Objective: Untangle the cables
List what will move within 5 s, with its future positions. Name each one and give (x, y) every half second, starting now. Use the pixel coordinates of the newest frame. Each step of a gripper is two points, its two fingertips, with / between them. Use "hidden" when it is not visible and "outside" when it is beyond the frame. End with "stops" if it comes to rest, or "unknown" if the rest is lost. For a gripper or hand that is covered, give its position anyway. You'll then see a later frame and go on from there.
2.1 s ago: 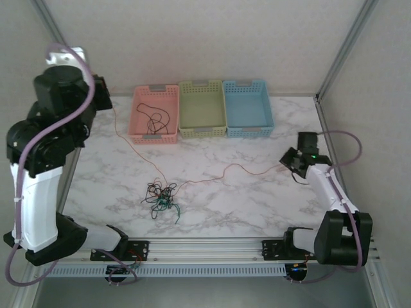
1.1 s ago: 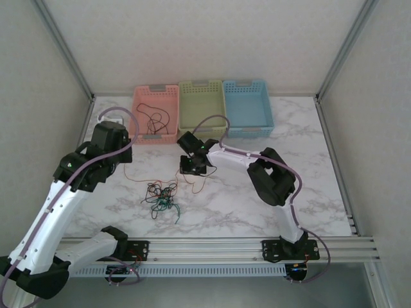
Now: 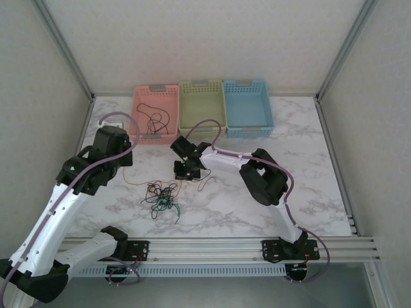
orange cable: (148, 182) (158, 171) (169, 160) hidden hidden hidden (113, 132) (167, 121) (172, 86) (177, 64) (205, 106)
orange cable: (183, 184) (205, 174) (227, 164) (241, 162) (253, 162) (265, 162) (258, 165) (256, 169) stops
black cable: (157, 192) (187, 180) (217, 169) (234, 160) (248, 152) (262, 144) (242, 156) stops
green cable: (165, 205) (183, 192) (201, 179) (218, 176) (233, 174) (249, 173) stops
black cable: (161, 197) (187, 185) (212, 174) (230, 173) (246, 175) (262, 178) stops
left gripper: (126, 160)/(126, 163) (125, 161)/(125, 164) (124, 162)/(124, 164) (117, 157)/(117, 160) (110, 152)/(110, 155) (103, 147)/(103, 150) (94, 98)/(97, 102) (123, 66)/(125, 71) (158, 33)/(160, 37) (160, 8)/(162, 12) (170, 67)/(171, 71)
right gripper: (178, 175)/(179, 178) (209, 162)/(210, 165) (241, 149)/(241, 152) (254, 140)/(254, 142) (263, 130)/(263, 133) (272, 121)/(272, 124) (262, 138)/(262, 142) (256, 147)/(254, 154) (255, 149)/(253, 156) (251, 151)/(249, 159) (247, 148)/(246, 157)

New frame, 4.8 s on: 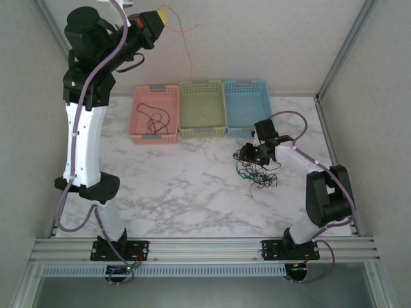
orange cable: (191, 64) (215, 144) (207, 165) (197, 170) (195, 173) (200, 164) (206, 155) (211, 145) (206, 134) (201, 124) (197, 117)
left gripper: (163, 12)/(164, 15) (177, 119)/(178, 124) (188, 155)/(188, 162) (201, 146)/(201, 154) (179, 140)/(179, 149) (171, 145)/(171, 154) (164, 151)/(164, 160) (158, 156)/(158, 166) (156, 157)/(156, 167) stops
right gripper: (243, 151)/(241, 159) (248, 147)/(247, 156) (229, 159)/(229, 168) (215, 150)/(215, 159) (207, 154)/(207, 162) (205, 140)/(205, 147) (204, 125)/(204, 130) (203, 112)/(203, 115) (200, 108)/(200, 113) (197, 104)/(197, 111) (201, 108)/(202, 117)

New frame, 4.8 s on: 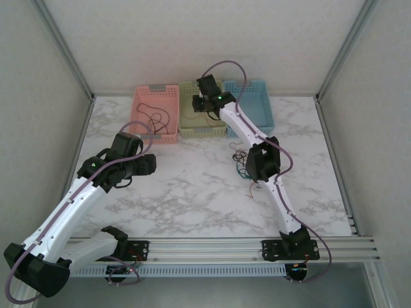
green cable: (249, 172) (249, 172) (249, 172) (249, 172) (239, 171) (222, 174) (215, 181) (214, 183) (212, 186) stops
black cable: (264, 179) (264, 179) (264, 179) (264, 179) (254, 179) (231, 180) (219, 182) stops
left gripper: (154, 159)/(154, 169) (156, 159)/(156, 169) (157, 159)/(157, 169) (159, 159)/(159, 169) (161, 159)/(161, 168) (173, 162)/(173, 172) (189, 168)/(189, 178) (193, 169)/(193, 179) (197, 170)/(197, 180) stops
right gripper: (195, 101)/(195, 110) (214, 122)/(214, 131) (233, 143)/(234, 151) (248, 161)/(249, 168) (240, 162)/(240, 165) (223, 162)/(224, 167) (223, 166)/(224, 173) (236, 161)/(240, 168) (249, 156)/(255, 163) (256, 152)/(265, 159) (257, 151)/(265, 157)

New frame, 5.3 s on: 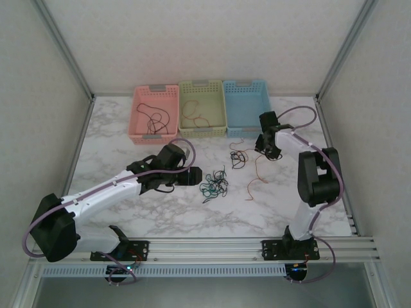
orange cable: (256, 167) (257, 167) (259, 158) (260, 136) (259, 124) (258, 118) (263, 169) (266, 180) (264, 185) stops
black cable: (239, 158) (239, 158) (239, 158) (238, 157) (248, 152) (265, 142) (246, 151) (246, 151) (244, 151) stops
left gripper: (200, 171)/(200, 181) (200, 171)/(200, 181) (201, 171)/(201, 181) (201, 171)/(201, 181) (205, 172)/(205, 181) (212, 173)/(211, 182) (211, 174)/(209, 184) (245, 137)/(242, 146) (256, 141)/(252, 150) (261, 144)/(258, 151) (259, 144)/(256, 150)
right gripper: (258, 149)/(265, 155) (260, 151)/(265, 156) (266, 144)/(267, 146) (275, 120)/(275, 123) (277, 98)/(276, 101) (275, 77)/(273, 81) (275, 154)/(274, 157) (279, 193)/(277, 196) (276, 198)/(275, 200) stops

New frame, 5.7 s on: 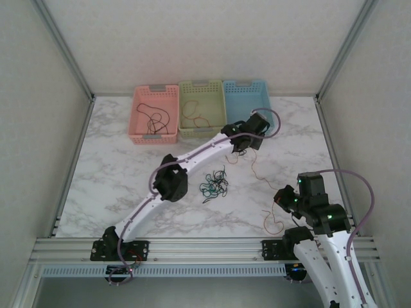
orange cable: (263, 185) (263, 186) (263, 187) (256, 152) (246, 85) (231, 57) (212, 84) (200, 111) (202, 110) stops
black cable: (241, 149) (187, 147) (133, 145) (121, 158) (127, 170) (127, 173) (129, 175) (137, 171) (152, 160) (168, 150) (168, 150)
left gripper: (256, 145)/(254, 147) (199, 139)/(198, 142) (142, 134)/(142, 136) (129, 146)/(129, 149) (133, 157)/(133, 160) (134, 160)/(134, 162) (136, 161)/(136, 163) (144, 156)/(144, 158) (157, 142)/(158, 145) (171, 128)/(171, 131) (171, 128)/(171, 131)
right gripper: (276, 197)/(275, 200) (276, 183)/(275, 185) (275, 169)/(274, 171) (268, 118)/(266, 120) (254, 41)/(252, 45) (237, 22)/(235, 25) (213, 56)/(211, 61) (196, 96)/(193, 103) (188, 123)/(187, 131) (181, 150)/(181, 158) (179, 146)/(179, 152)

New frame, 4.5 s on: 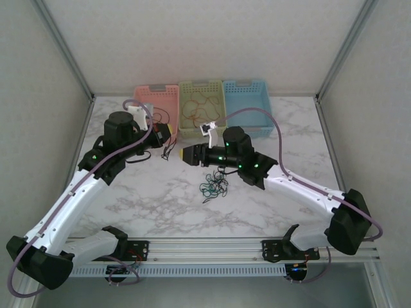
black cable: (168, 150) (168, 150) (168, 150) (169, 146) (160, 135) (153, 125) stops
left gripper: (171, 128)/(171, 131) (171, 128)/(171, 131) (171, 128)/(171, 131) (157, 130)/(158, 133) (147, 126)/(147, 129) (148, 115)/(149, 118) (154, 101)/(156, 107) (160, 120)/(161, 129) (182, 167)/(184, 176) (189, 176)/(189, 186) (207, 184)/(207, 193)
right gripper: (181, 150)/(181, 158) (179, 146)/(179, 152) (176, 142)/(176, 145) (191, 143)/(191, 147) (215, 137)/(214, 145) (216, 140)/(215, 148) (223, 151)/(223, 160) (222, 161)/(222, 170) (218, 162)/(219, 169) (222, 165)/(222, 167) (224, 164)/(225, 166)

